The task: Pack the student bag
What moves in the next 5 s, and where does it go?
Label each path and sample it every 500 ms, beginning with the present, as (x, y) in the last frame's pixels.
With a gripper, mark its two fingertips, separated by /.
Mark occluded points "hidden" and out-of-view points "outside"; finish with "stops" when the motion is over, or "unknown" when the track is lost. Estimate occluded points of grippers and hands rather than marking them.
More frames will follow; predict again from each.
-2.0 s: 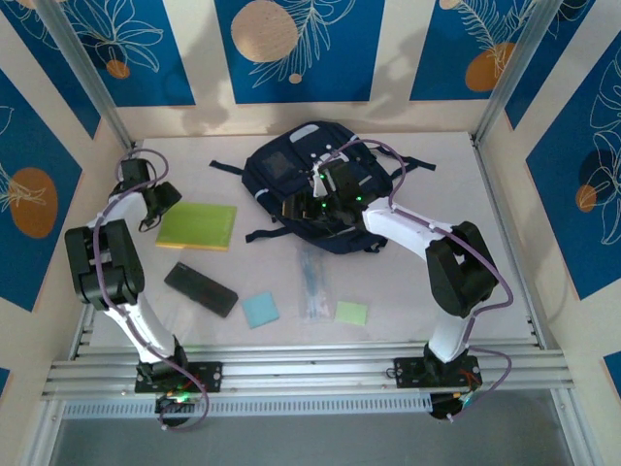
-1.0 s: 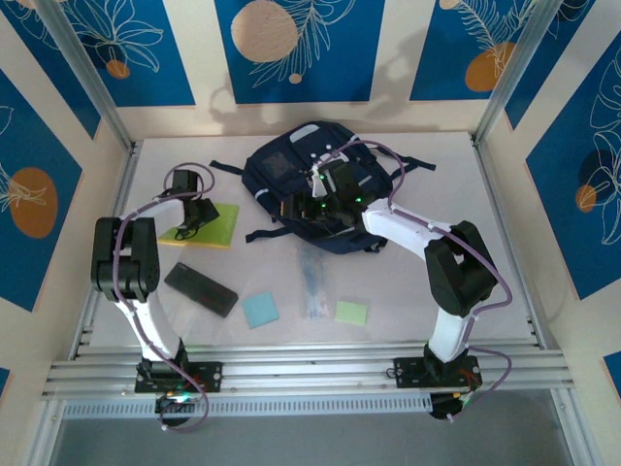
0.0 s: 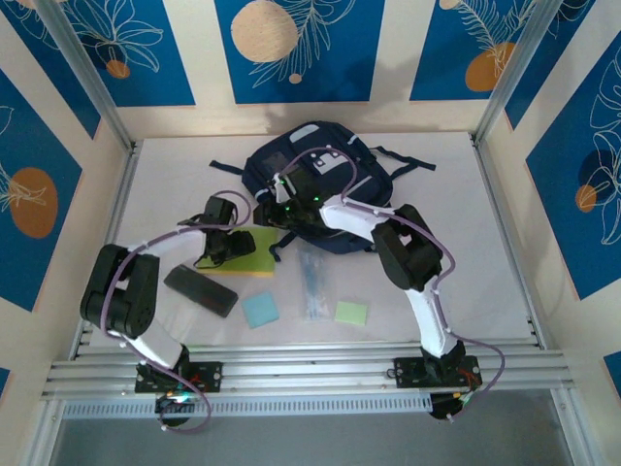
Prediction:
green notebook with yellow spine: (237, 250) (240, 250) (242, 249) (244, 247) (245, 245) (243, 245) (238, 248) (243, 243) (256, 232) (268, 220) (274, 215)
robot's left gripper: (231, 254)/(250, 248) (226, 268)/(246, 259) (224, 272)/(244, 263) (222, 259)/(241, 253) (221, 259)/(241, 253) (209, 256)/(230, 250) (208, 256)/(228, 250) (208, 256)/(228, 250) (209, 243)/(232, 235) (221, 237)/(241, 221) (244, 237)/(260, 220)
robot's right gripper: (255, 220)/(265, 221) (258, 225)/(270, 223) (259, 237)/(270, 233) (261, 235)/(272, 229) (261, 234)/(274, 226) (258, 247)/(268, 244) (254, 246)/(264, 245) (255, 243)/(258, 242) (259, 236)/(259, 236) (291, 204)/(291, 205) (295, 207)/(295, 207)

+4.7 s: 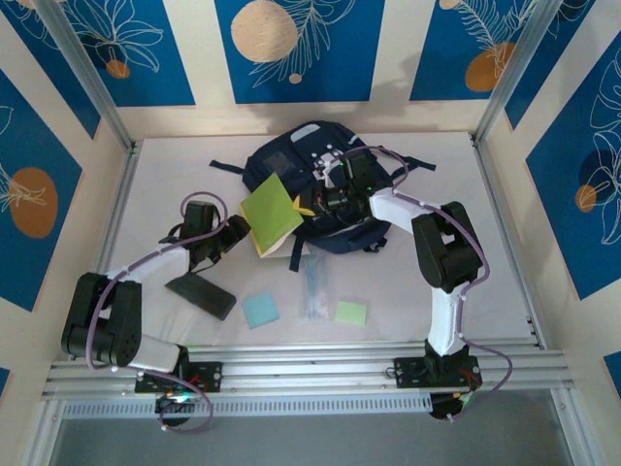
green notebook with yellow spine: (273, 216) (275, 215) (278, 215) (280, 216) (270, 195) (266, 185) (275, 183) (283, 181) (371, 175) (414, 198) (424, 205)
robot's left gripper: (228, 245)/(247, 228) (250, 238)/(265, 222) (257, 226)/(264, 217) (258, 220)/(258, 219) (250, 190)/(250, 190) (246, 179)/(246, 179) (244, 193)/(244, 192) (251, 202)/(264, 190) (303, 207)/(322, 210) (341, 218)/(357, 229) (348, 226)/(351, 228)
robot's right gripper: (294, 207)/(294, 207) (297, 206)/(297, 206) (302, 209)/(302, 210) (303, 215)/(305, 218) (292, 210)/(313, 226) (272, 214)/(283, 240) (266, 210)/(268, 223) (291, 197)/(292, 198) (374, 190)/(375, 191) (421, 215)/(421, 216) (425, 220)/(426, 221)

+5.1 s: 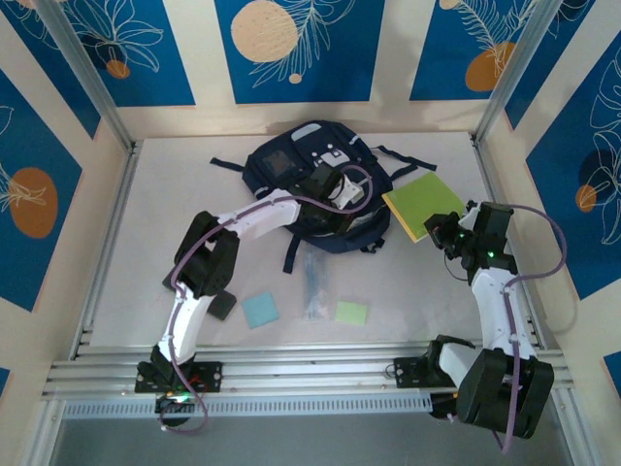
navy blue backpack: (318, 186) (318, 186) (323, 189) (327, 191) (330, 192) (329, 193) (328, 194) (328, 194) (321, 192) (312, 187) (318, 185)
robot's left gripper: (350, 225)/(351, 225) (347, 211)/(347, 211) (352, 191)/(352, 191) (357, 177)/(358, 177) (357, 178)/(357, 178) (351, 191)/(363, 190) (279, 209)/(295, 201) (269, 221)/(281, 210) (273, 217)/(274, 217) (278, 216)/(278, 216) (282, 209)/(282, 209)
robot's right gripper: (426, 222)/(426, 223) (426, 228)/(426, 229) (398, 232)/(399, 233) (350, 202)/(351, 203) (339, 199)/(344, 210) (375, 218)/(398, 238) (361, 229)/(386, 246) (350, 240)/(376, 256) (354, 230)/(367, 238) (332, 207)/(352, 214) (292, 242)/(308, 243)

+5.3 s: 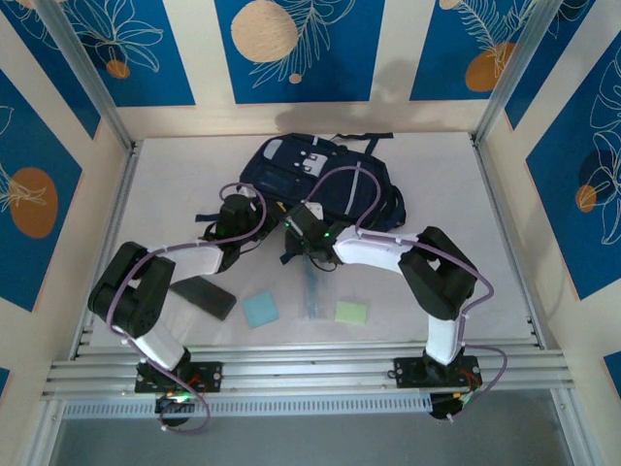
navy blue backpack: (320, 184) (320, 184) (323, 184) (327, 188) (323, 193) (318, 196) (318, 196) (307, 190) (294, 186) (286, 187) (287, 187)
robot's left gripper: (284, 208)/(285, 208) (283, 209)/(283, 209) (281, 211)/(282, 210) (279, 202)/(279, 202) (271, 201)/(281, 191) (290, 222)/(295, 214) (289, 221)/(290, 221) (283, 213)/(284, 213) (250, 203)/(260, 193) (235, 241)/(250, 224) (246, 234)/(256, 217)
robot's right gripper: (294, 238)/(310, 239) (299, 229)/(300, 229) (310, 250)/(310, 250) (337, 261)/(337, 261) (317, 259)/(318, 259) (291, 254)/(292, 254) (333, 266)/(333, 266) (362, 245)/(362, 245) (302, 241)/(302, 241) (265, 238)/(265, 238) (264, 254)/(264, 254)

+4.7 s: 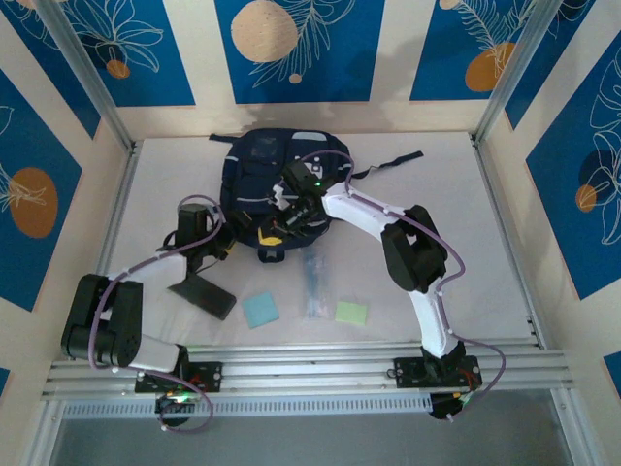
navy blue backpack: (283, 187) (290, 187) (293, 193) (288, 193) (283, 190) (292, 194) (300, 198) (321, 201) stops
robot's left gripper: (236, 240)/(249, 221) (255, 227)/(255, 226) (255, 229)/(256, 227) (250, 228)/(251, 227) (248, 223)/(249, 222) (248, 225)/(250, 224) (248, 227)/(249, 226) (258, 196)/(265, 191) (242, 200)/(258, 192) (254, 231)/(267, 223) (258, 229)/(271, 220)
robot's right gripper: (261, 242)/(261, 242) (268, 254)/(268, 255) (324, 255)/(325, 255) (355, 226)/(355, 226) (349, 218)/(355, 217) (348, 197)/(364, 201) (359, 207)/(359, 207) (357, 242)/(368, 247) (350, 227)/(363, 227) (335, 228)/(346, 224) (337, 230)/(347, 225)

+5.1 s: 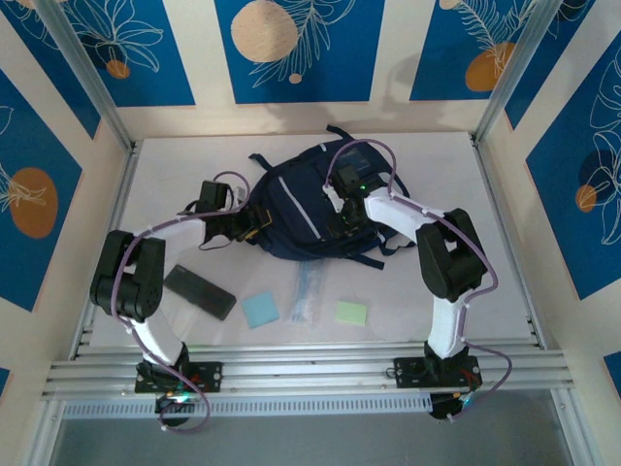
navy blue backpack: (323, 200) (325, 200) (325, 200) (325, 200) (326, 201) (326, 201) (321, 199) (311, 193) (307, 189) stops
robot's left gripper: (259, 228)/(270, 221) (259, 229)/(270, 221) (259, 229)/(270, 221) (261, 228)/(271, 220) (260, 226)/(271, 218) (270, 212)/(284, 208) (321, 230)/(337, 230) (314, 227)/(330, 228) (305, 221)/(312, 222) (300, 217)/(300, 217) (271, 211)/(271, 211)
robot's right gripper: (337, 230)/(348, 224) (340, 234)/(351, 229) (342, 241)/(353, 236) (352, 236)/(353, 236) (341, 236)/(344, 237) (370, 223)/(387, 231) (379, 229)/(389, 238) (357, 229)/(358, 231) (350, 230)/(351, 231) stops

